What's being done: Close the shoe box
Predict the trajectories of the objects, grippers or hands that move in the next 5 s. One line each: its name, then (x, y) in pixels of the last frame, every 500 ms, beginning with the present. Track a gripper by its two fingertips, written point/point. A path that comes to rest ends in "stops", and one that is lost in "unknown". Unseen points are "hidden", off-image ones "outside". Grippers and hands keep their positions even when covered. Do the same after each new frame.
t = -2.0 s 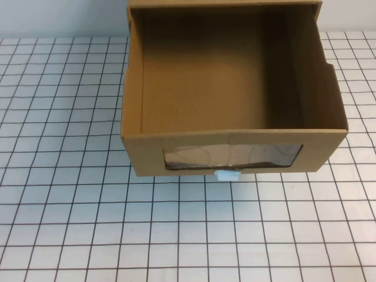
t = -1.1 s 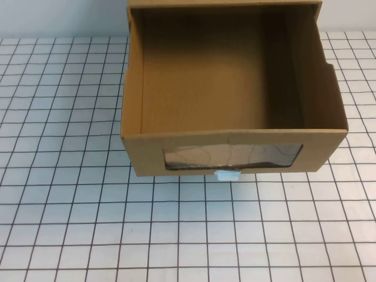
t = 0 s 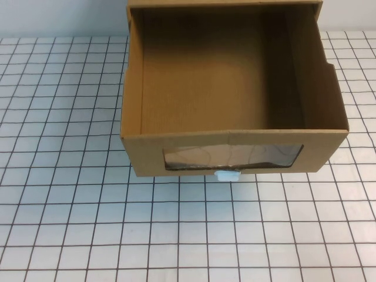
brown cardboard shoe box drawer: (231, 91) (231, 91) (231, 91) (231, 91) (231, 91) (231, 91) (228, 84) (225, 72) (223, 59) (221, 48) (221, 47)
robot's right gripper: outside outside outside (335, 151)/(335, 151) (257, 168)/(257, 168) (239, 171)/(239, 171) (232, 138)/(232, 138) (223, 98)/(223, 98) (223, 65)/(223, 65) (210, 45)/(210, 45) (221, 67)/(221, 67)

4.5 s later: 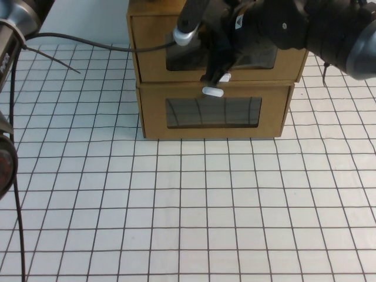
brown cardboard shoe box drawer: (221, 48) (221, 47) (221, 47) (222, 45) (222, 41) stops
robot's left gripper: outside outside outside outside outside outside (21, 100)/(21, 100) (45, 183)/(45, 183) (48, 214)/(48, 214) stops
robot's right gripper: (210, 45)/(210, 45) (221, 67)/(221, 67) (273, 67)/(273, 67) (276, 60)/(276, 60) (280, 57)/(280, 57) (355, 85)/(355, 85) (365, 123)/(365, 123) (345, 164)/(345, 164) (346, 152)/(346, 152) outside outside

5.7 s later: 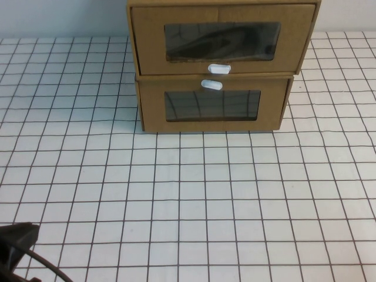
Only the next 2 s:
robot's left gripper: (48, 214)/(48, 214) (15, 207)/(15, 207) outside outside outside

